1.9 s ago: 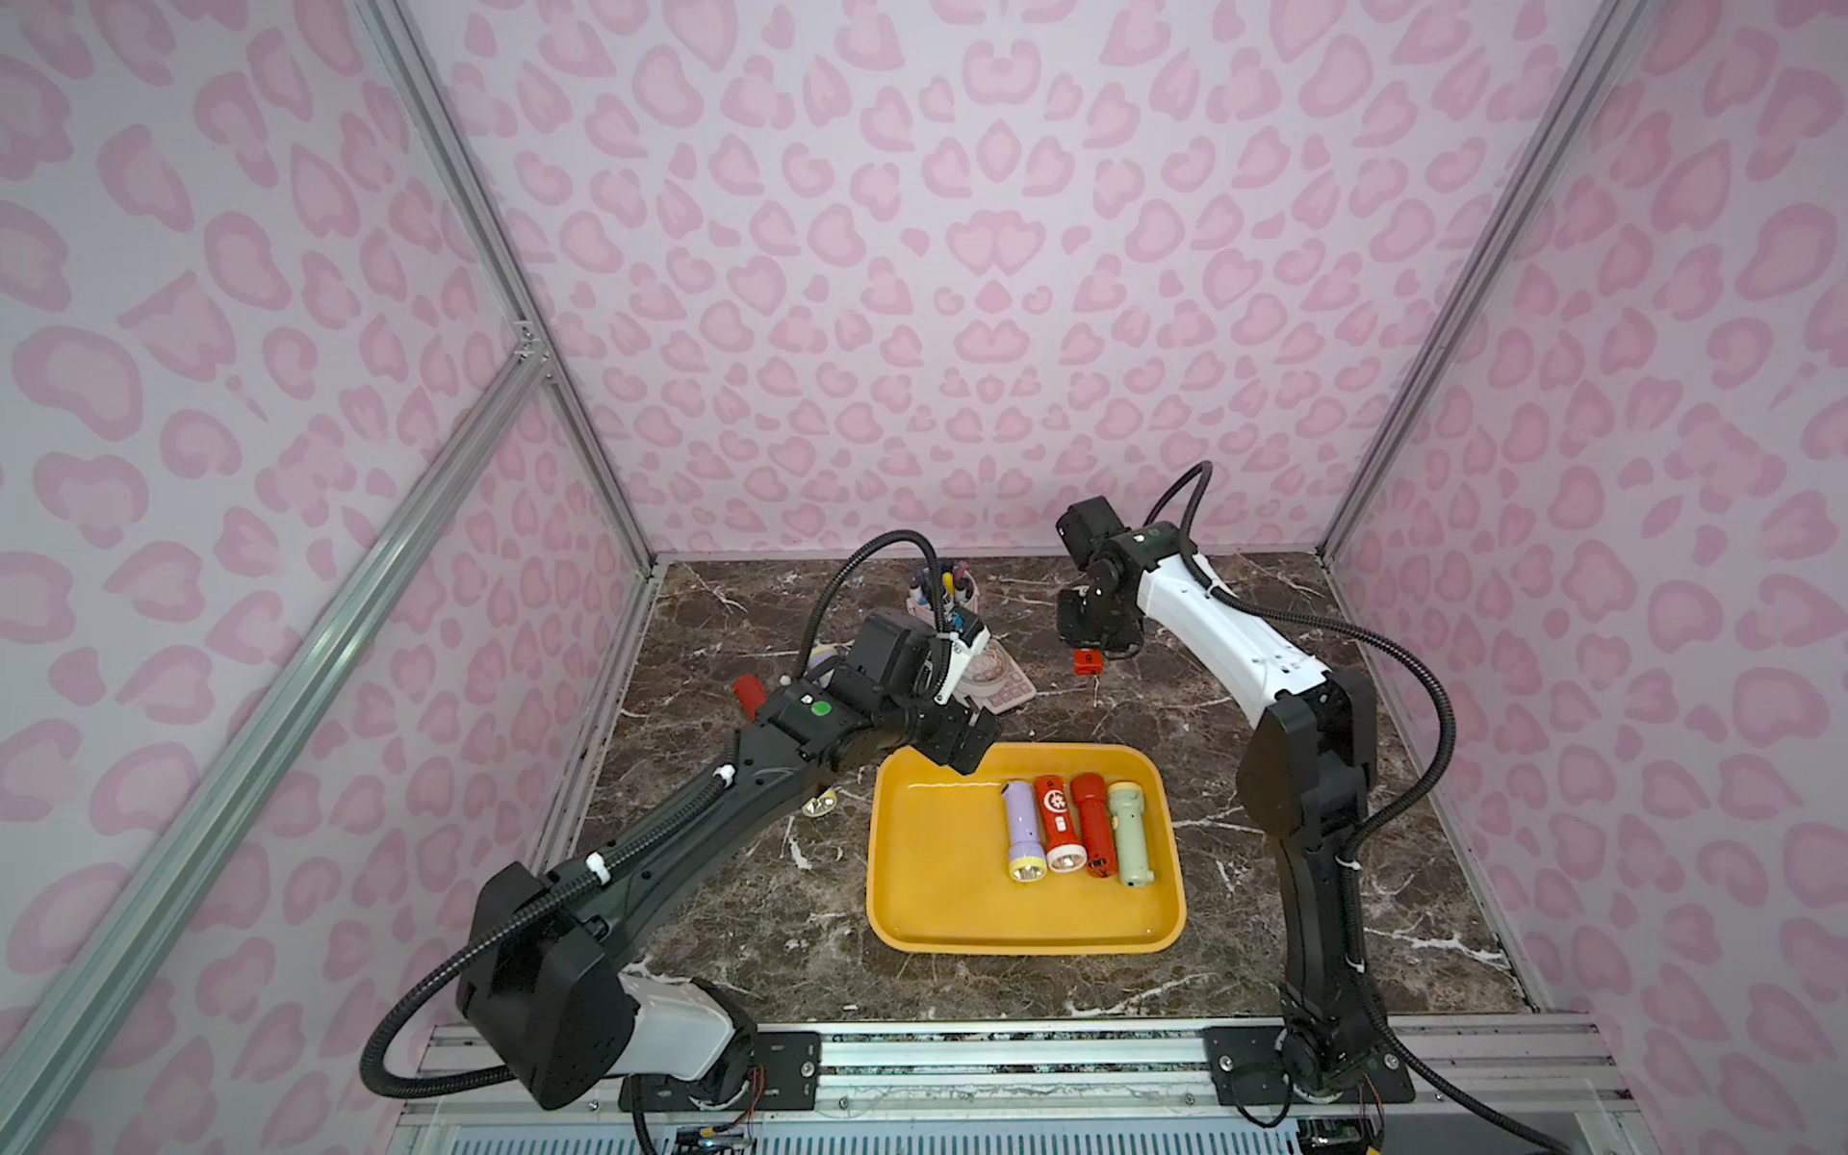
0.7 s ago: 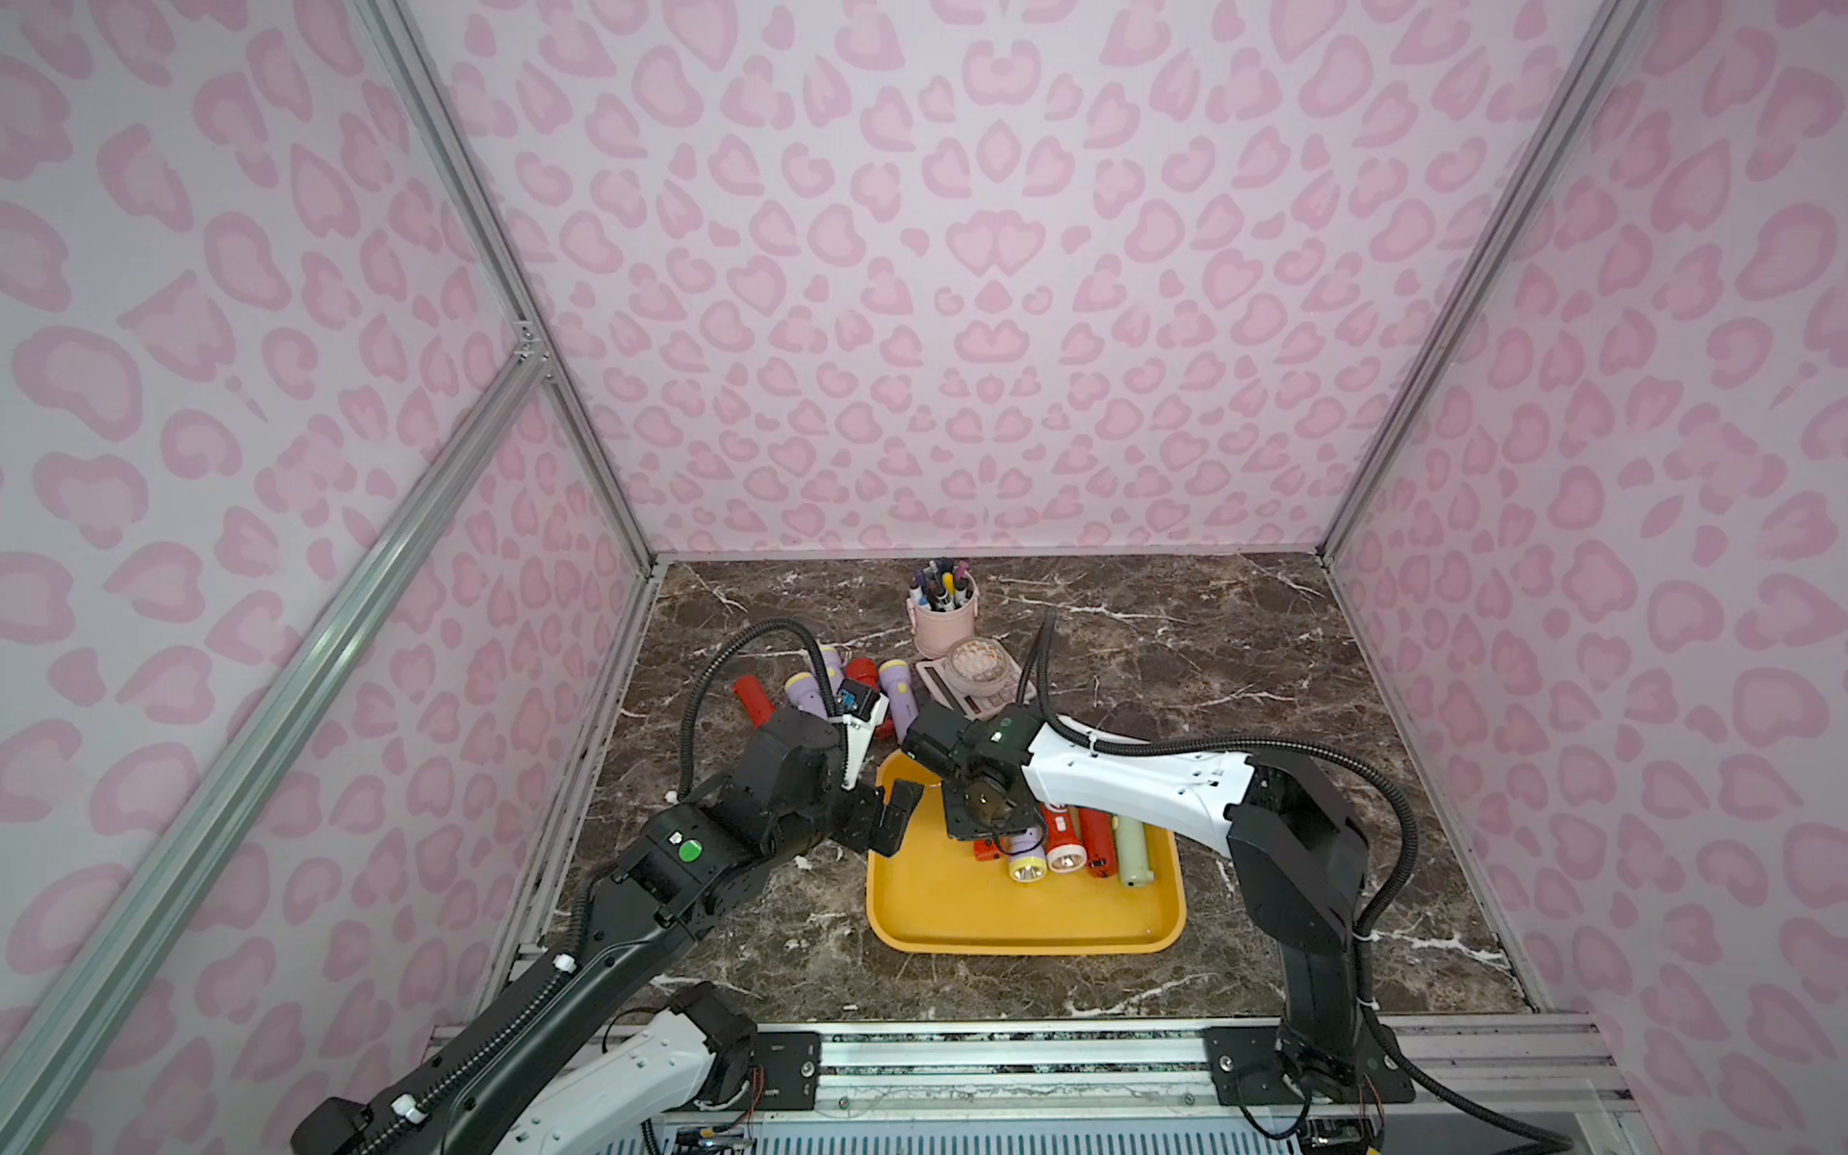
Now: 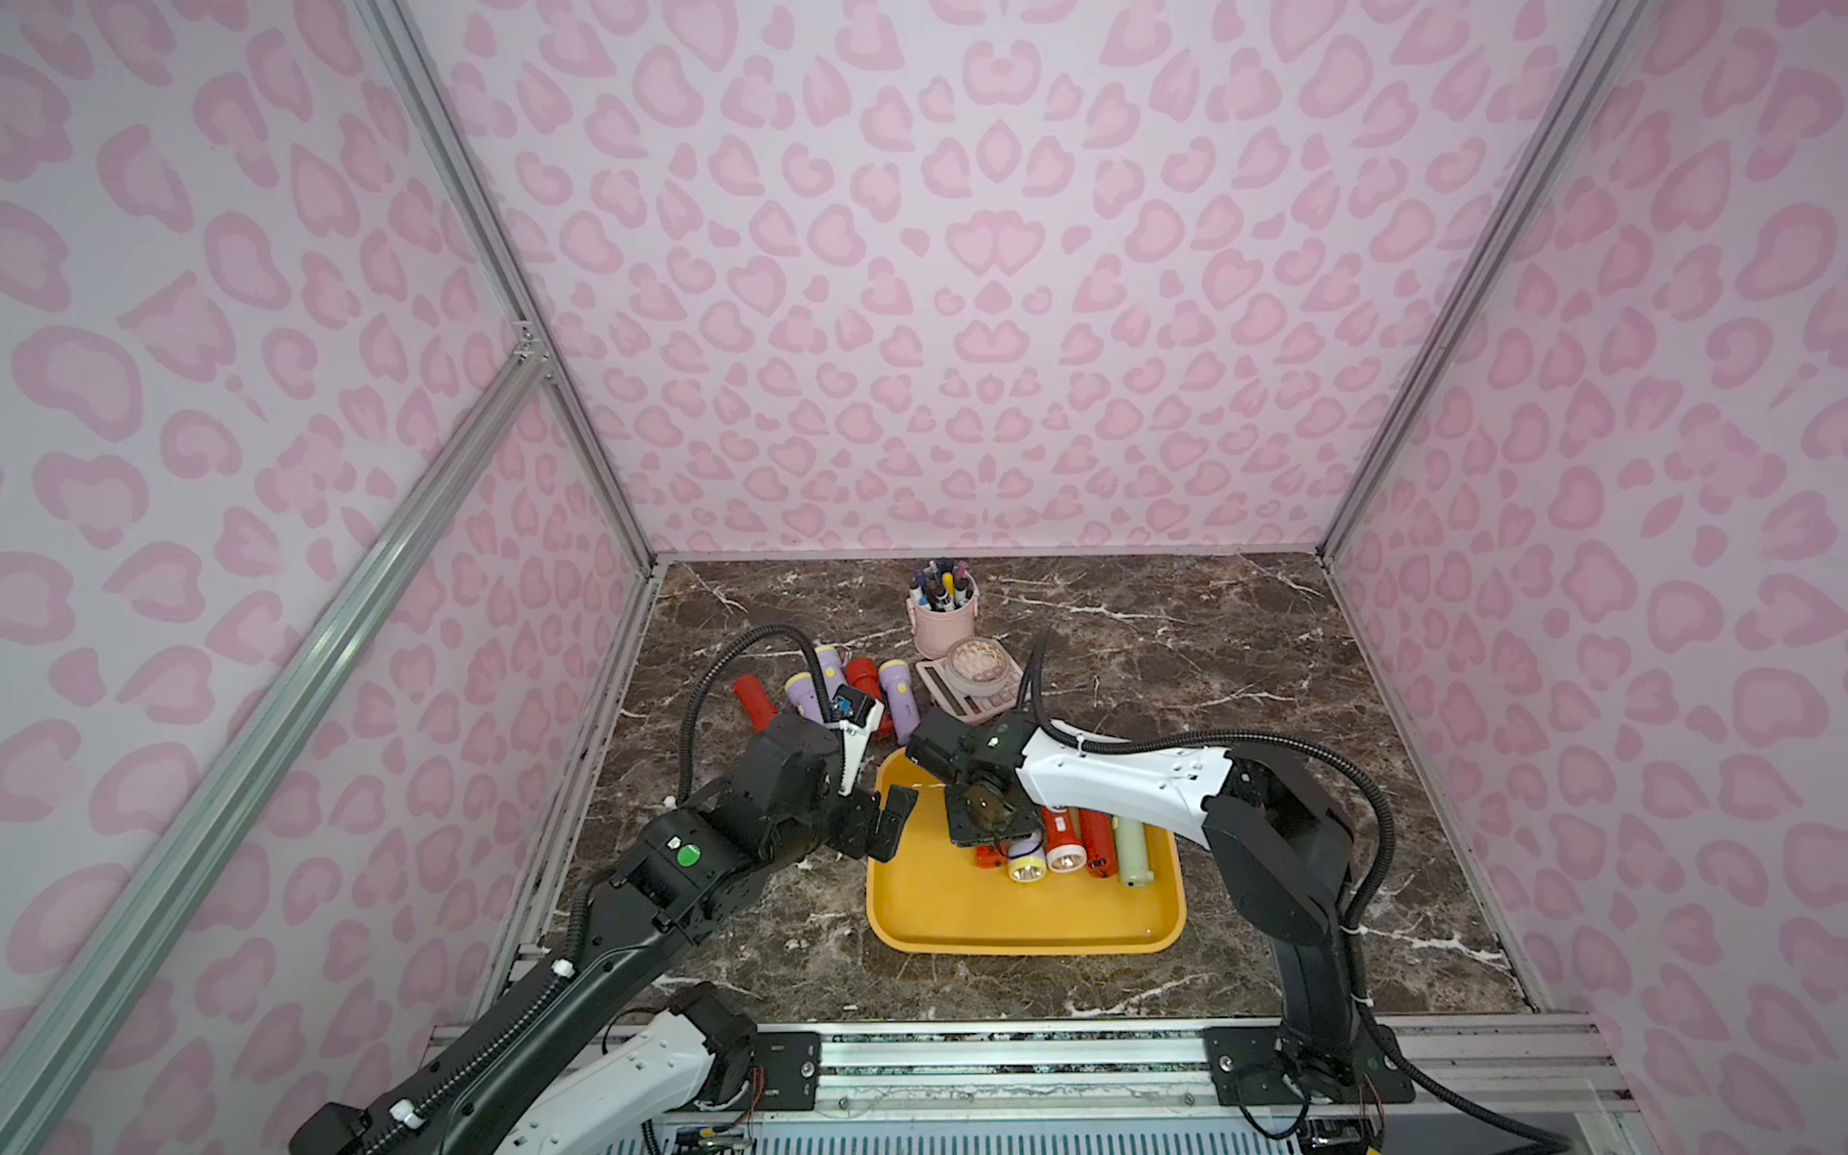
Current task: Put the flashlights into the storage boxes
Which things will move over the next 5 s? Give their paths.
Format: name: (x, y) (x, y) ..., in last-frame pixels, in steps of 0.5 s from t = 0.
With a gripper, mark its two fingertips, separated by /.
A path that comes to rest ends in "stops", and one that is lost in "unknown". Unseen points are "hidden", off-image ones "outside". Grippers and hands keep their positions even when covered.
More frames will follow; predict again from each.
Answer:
robot's left gripper: (841, 764)/(914, 796) (838, 774)/(910, 806) (851, 754)/(923, 780) (885, 672)/(951, 676) (896, 682)/(954, 680) (882, 705)/(936, 697) (884, 706)/(932, 698) (882, 709)/(924, 701) stops
robot's right gripper: (974, 819)/(999, 838) (960, 775)/(992, 801) (1016, 693)/(1048, 726) (1018, 656)/(1048, 686) (1010, 664)/(1040, 694) stops

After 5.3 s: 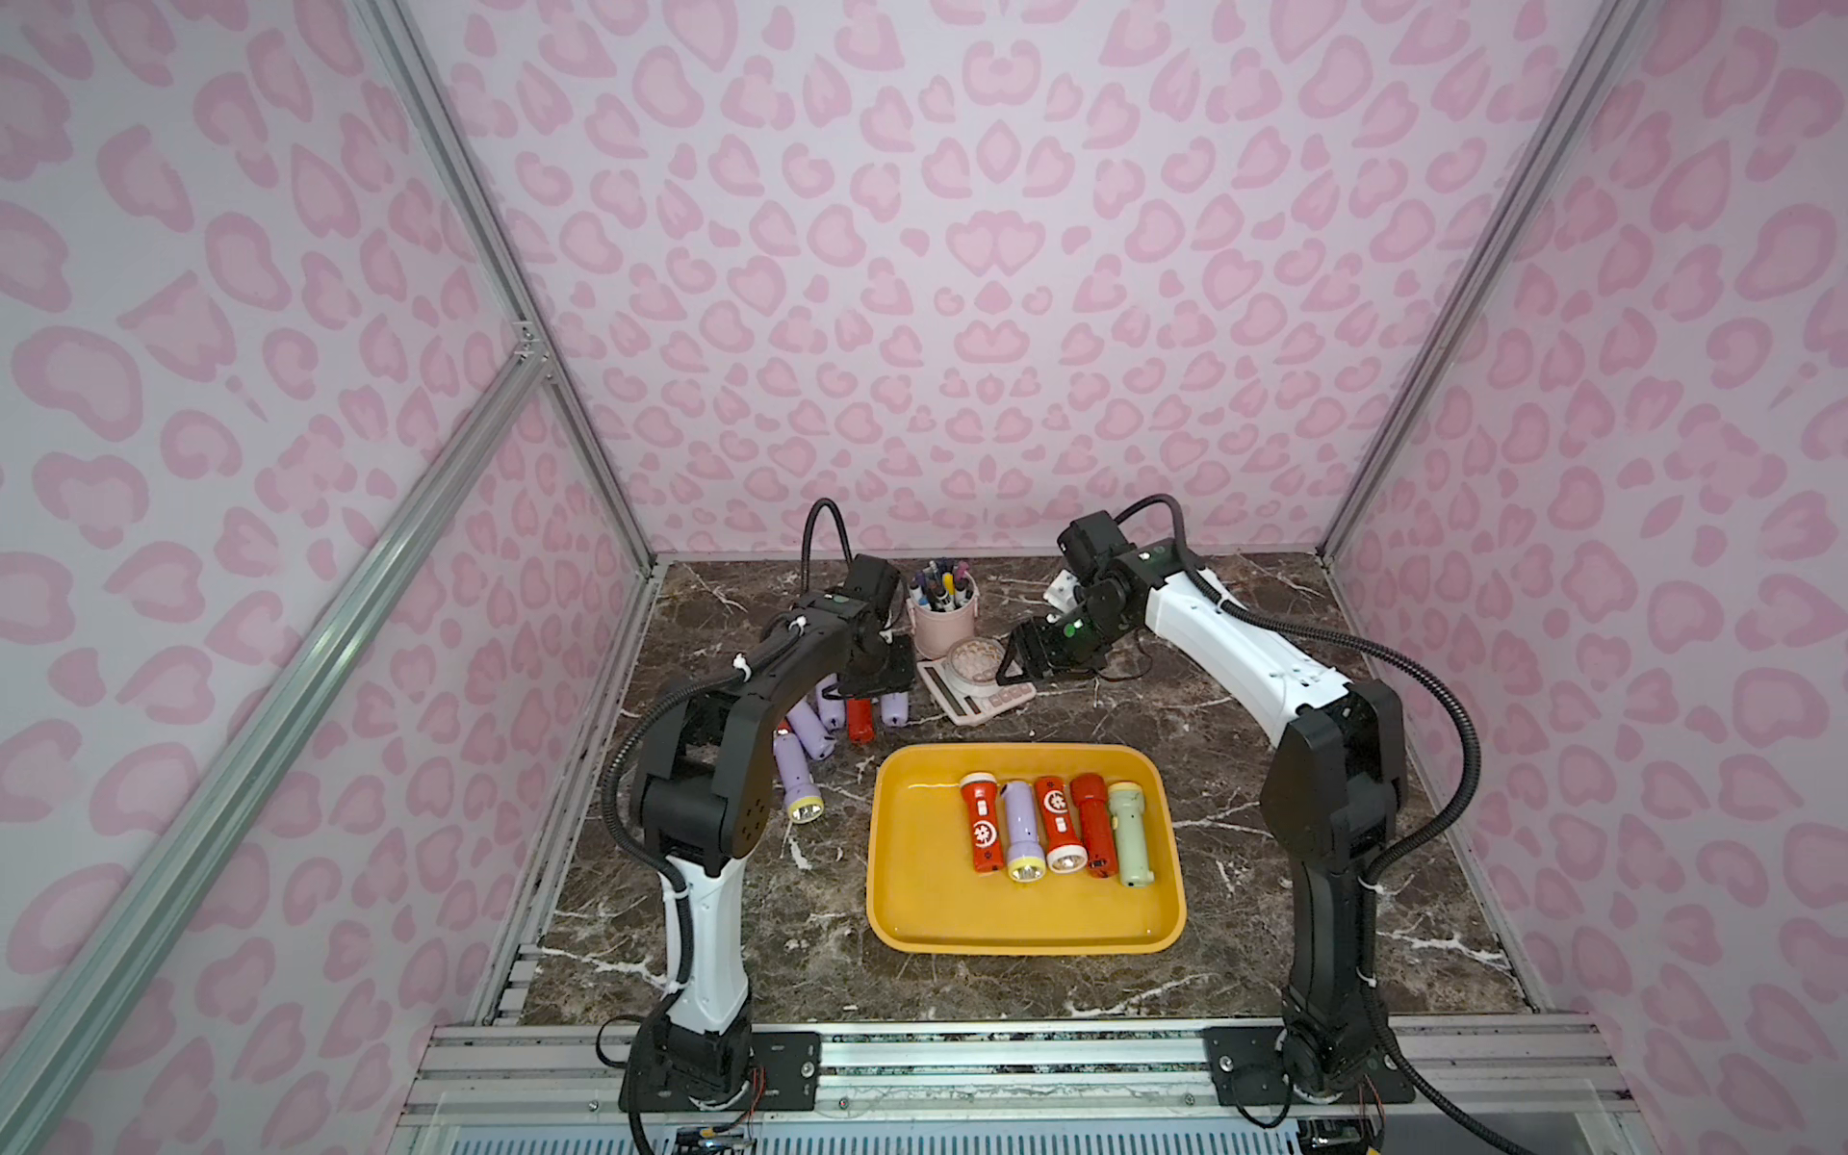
purple flashlight: (892, 684) (896, 685) (918, 737) (934, 793) (944, 812) stops
robot's left gripper: (886, 688)/(911, 683) (881, 672)/(907, 667) (909, 740)/(938, 738) (929, 799)/(958, 799) (935, 821)/(963, 820) (937, 821)/(973, 821) (936, 778)/(987, 781) (839, 714)/(893, 707) (833, 705)/(879, 699) (848, 704)/(889, 699) (851, 711)/(887, 707)
robot's right gripper: (997, 666)/(1032, 695) (1002, 678)/(1036, 708) (1009, 685)/(1044, 715) (1024, 700)/(1058, 731) (1041, 702)/(1075, 734) (1050, 694)/(1082, 727) (1042, 679)/(1075, 712) (979, 672)/(1017, 698) (939, 659)/(978, 682) stops

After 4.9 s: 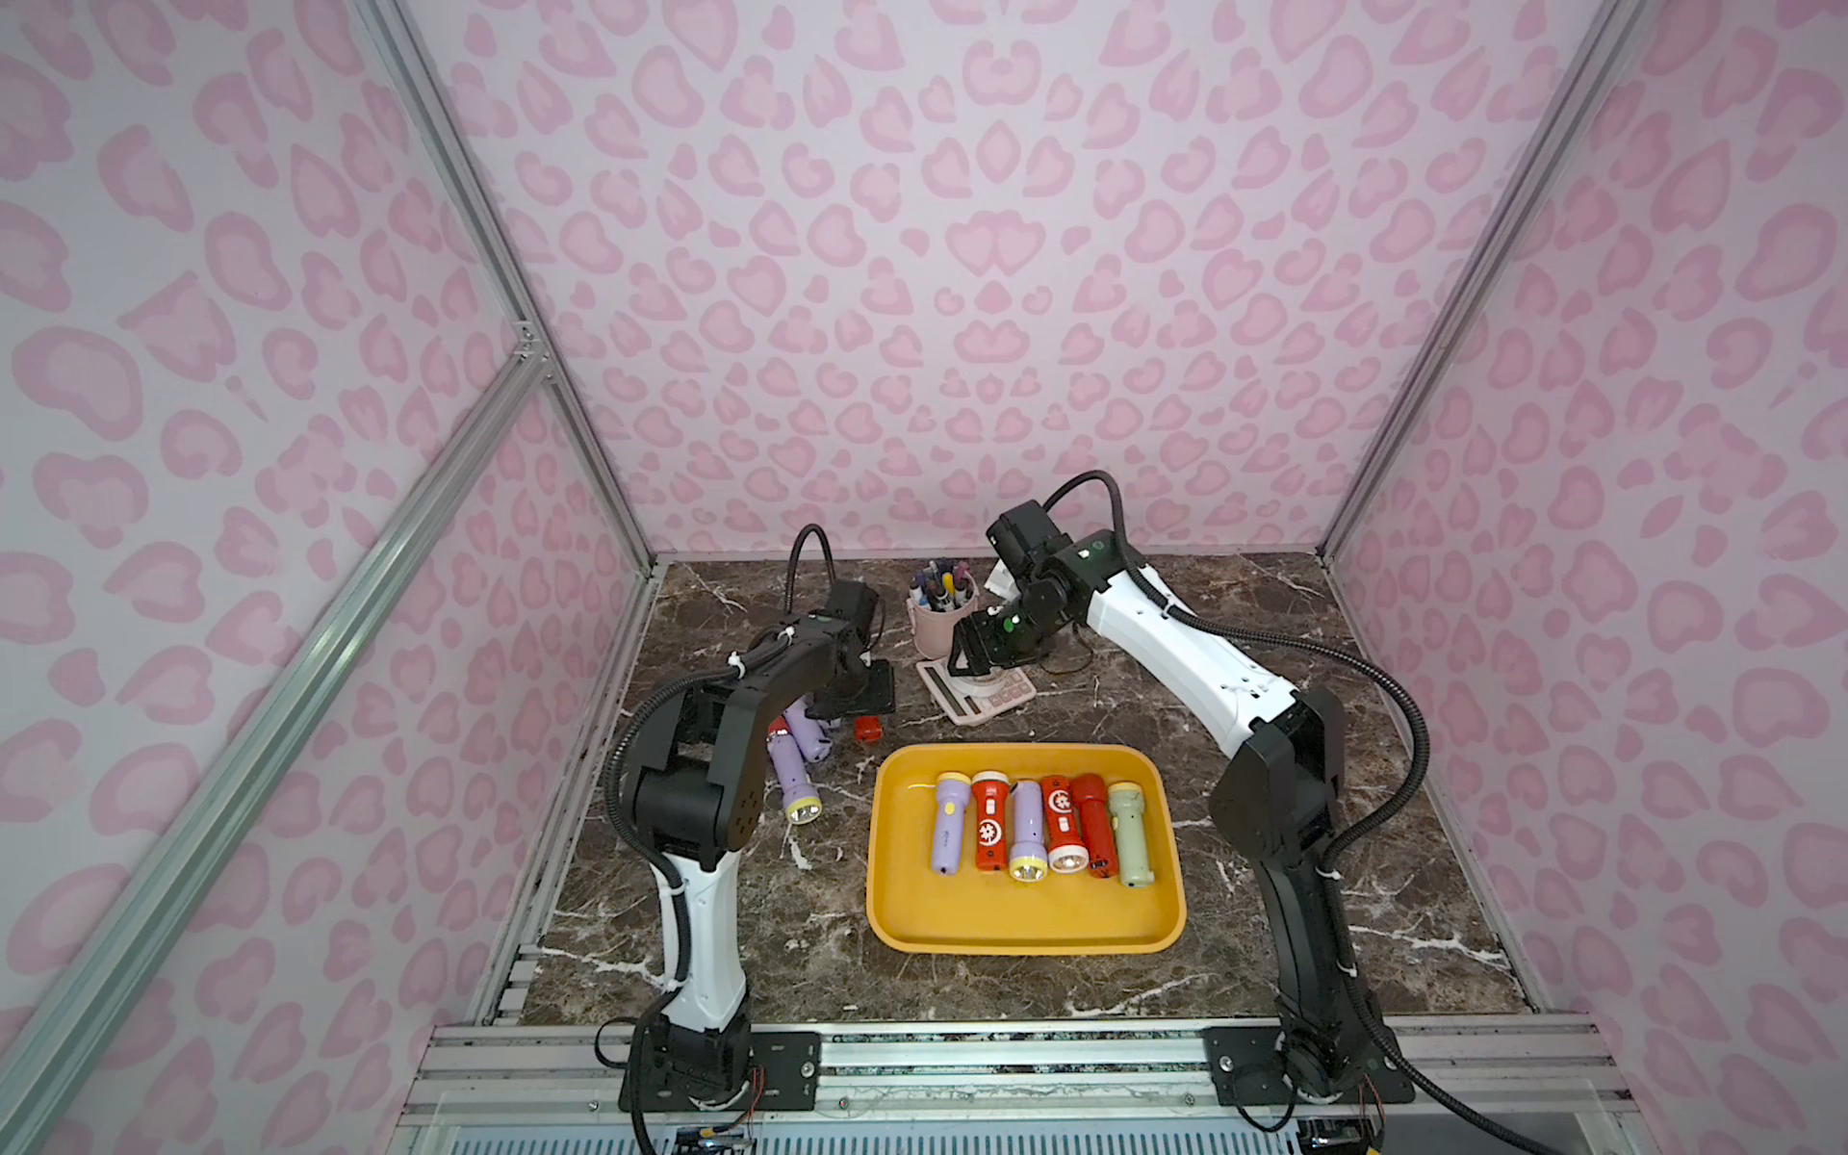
plain red flashlight: (863, 696) (863, 696) (863, 675) (890, 687) (899, 765) (907, 806) (910, 817) stops
robot's left gripper: (850, 710)/(888, 706) (859, 709)/(883, 706) (857, 686)/(882, 682) (877, 686)/(906, 685) (888, 774)/(918, 776) (895, 811)/(924, 814) (900, 829)/(928, 831) (906, 830)/(933, 832) (901, 821)/(942, 825) (867, 750)/(916, 753) (769, 752)/(814, 742)
robot's right gripper: (950, 654)/(989, 678) (969, 658)/(1008, 682) (990, 672)/(1028, 697) (1007, 699)/(1045, 725) (1016, 702)/(1054, 730) (1002, 721)/(1042, 749) (1004, 743)/(1046, 771) (1015, 746)/(1057, 774) (1026, 750)/(1068, 778) (995, 717)/(1036, 745) (950, 693)/(991, 718)

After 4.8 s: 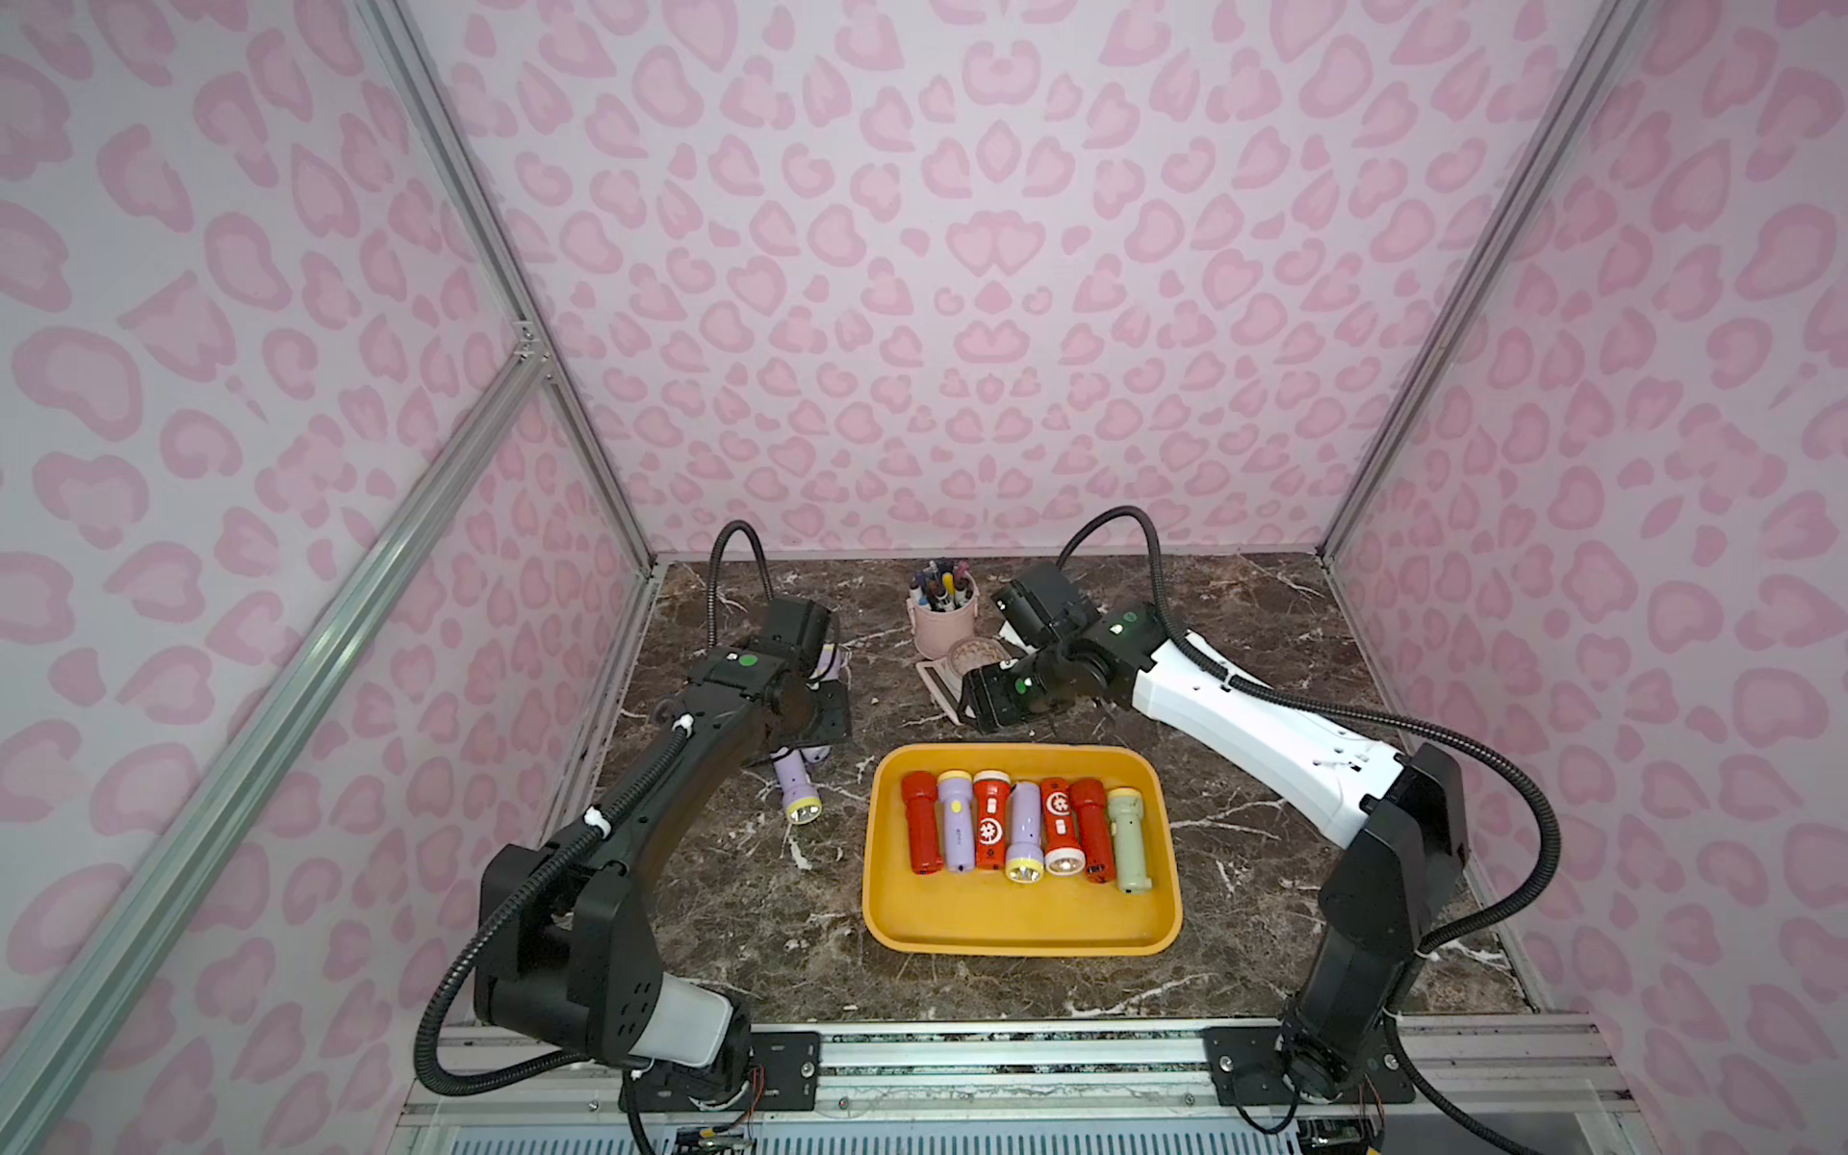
purple flashlight with yellow rim: (794, 777) (794, 777) (794, 777) (794, 777) (784, 765) (810, 753) (877, 775) (906, 800) (930, 820) stops
robot's left gripper: (795, 732)/(842, 725) (766, 777)/(809, 766) (772, 785)/(811, 774) (775, 787)/(807, 777) (775, 773)/(802, 765) (794, 754)/(822, 748) (881, 771)/(910, 767) (926, 813)/(956, 811) (920, 815)/(951, 814) (915, 796)/(954, 797) (831, 729)/(878, 721)
robot's right gripper: (960, 697)/(1002, 723) (937, 688)/(978, 712) (899, 706)/(940, 727) (902, 712)/(944, 733) (917, 719)/(958, 739) (938, 734)/(980, 755) (1005, 766)/(1048, 791) (1064, 787)/(1106, 814) (1090, 786)/(1132, 815) (1084, 775)/(1126, 804) (1061, 742)/(1102, 771)

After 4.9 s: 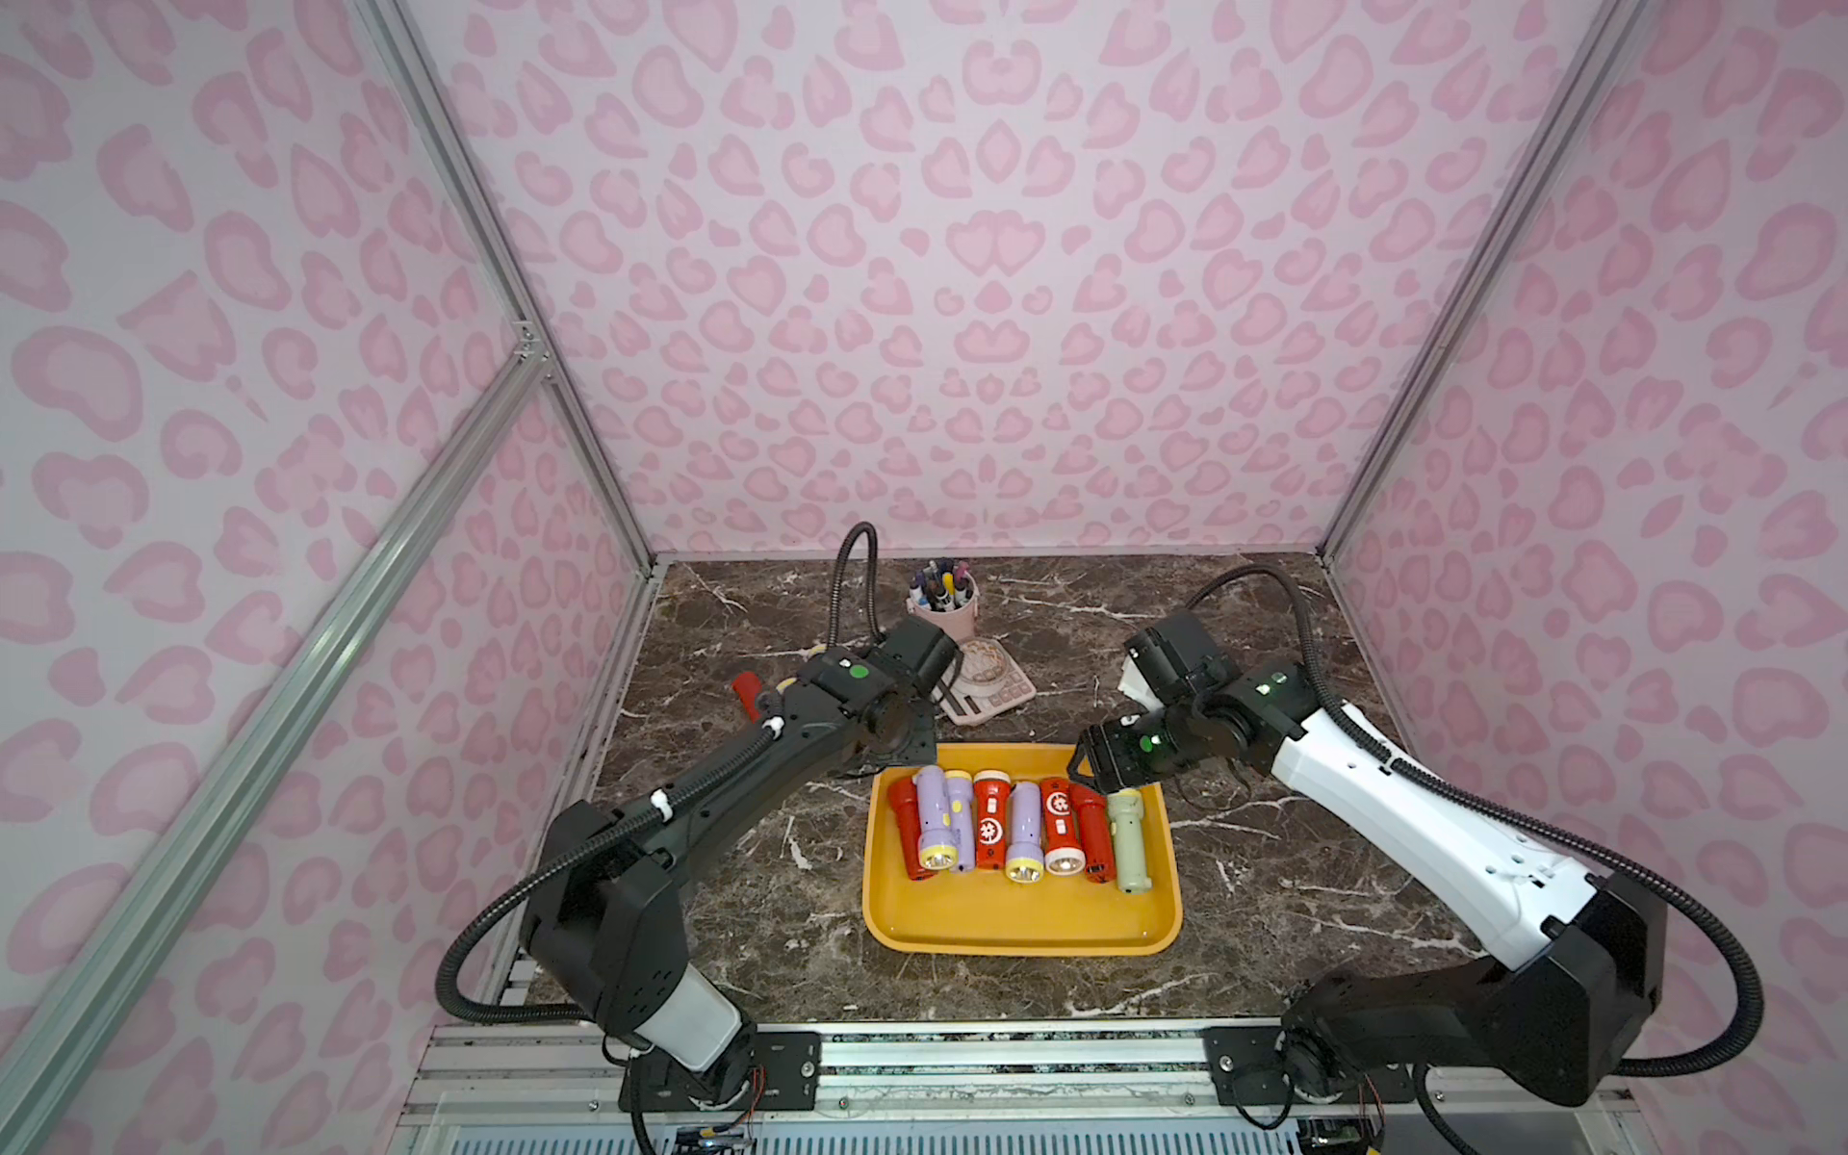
purple flashlight: (806, 719) (806, 719) (806, 719) (802, 719) (800, 715) (846, 736) (909, 767) (972, 798) stops
robot's left gripper: (870, 746)/(917, 743) (785, 730)/(827, 720) (779, 738)/(818, 726) (788, 741)/(824, 730) (795, 737)/(819, 729) (808, 726)/(835, 719) (887, 755)/(916, 752) (960, 797)/(989, 797) (964, 819)/(993, 818) stops
robot's right gripper: (1070, 753)/(1112, 782) (992, 719)/(1034, 746) (921, 692)/(963, 715) (930, 688)/(971, 709) (957, 696)/(999, 718) (985, 718)/(1028, 740) (1036, 771)/(1079, 795) (1093, 809)/(1136, 836) (1121, 827)/(1164, 857) (1131, 817)/(1173, 850) (1132, 814)/(1174, 847)

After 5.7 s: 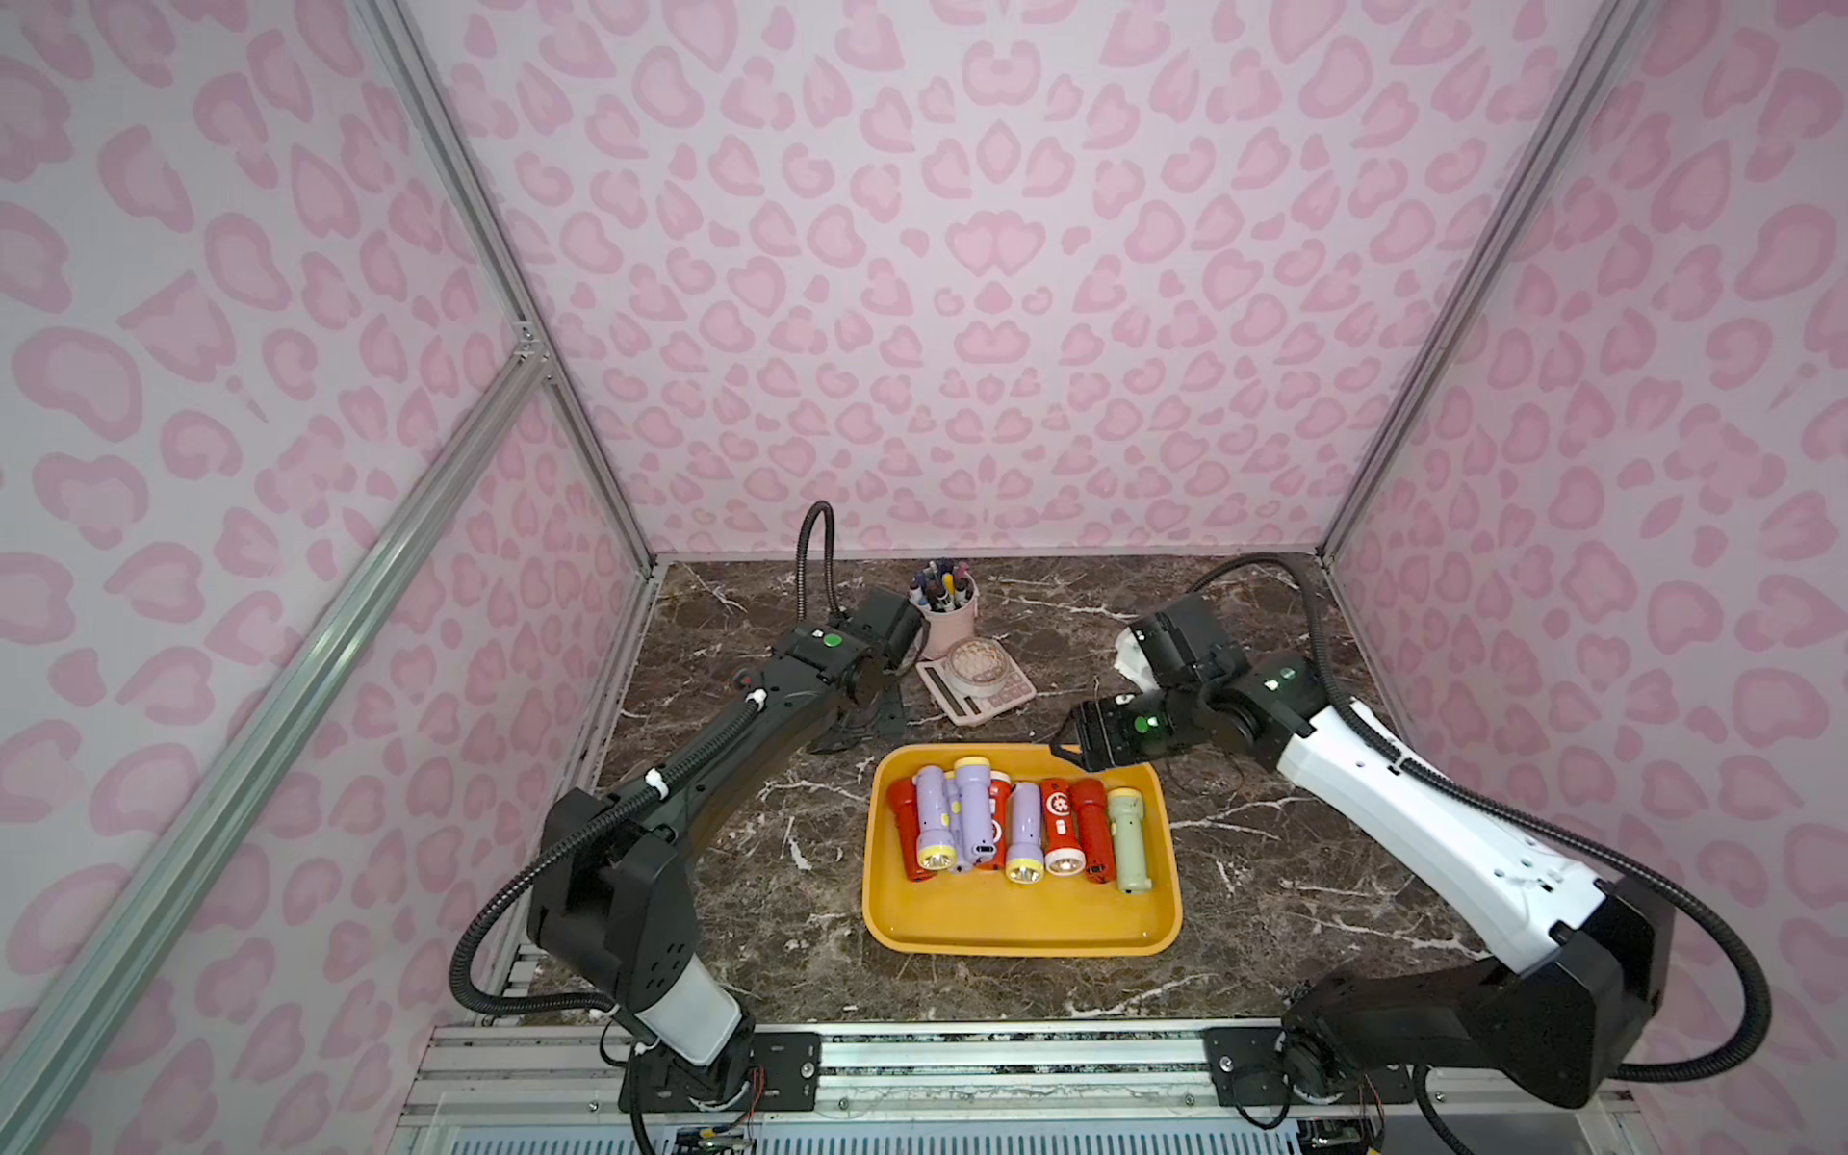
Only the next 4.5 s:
purple flashlight: hidden hidden (829, 687) (828, 687) (830, 685) (865, 690) (944, 747) (1005, 806) (1014, 817) (1014, 818)
robot's left gripper: (837, 730)/(883, 722) (814, 712)/(855, 702) (817, 703)/(854, 693) (814, 694)/(848, 685) (819, 698)/(843, 692) (832, 681)/(858, 676) (930, 747)/(960, 746) (994, 824)/(1026, 826) stops
robot's right gripper: (1052, 727)/(1091, 759) (942, 681)/(982, 708) (937, 679)/(978, 705) (957, 681)/(998, 706) (975, 681)/(1015, 707) (1002, 702)/(1043, 728) (1075, 750)/(1115, 780) (1124, 791)/(1165, 825) (1153, 811)/(1192, 849) (1157, 812)/(1198, 851)

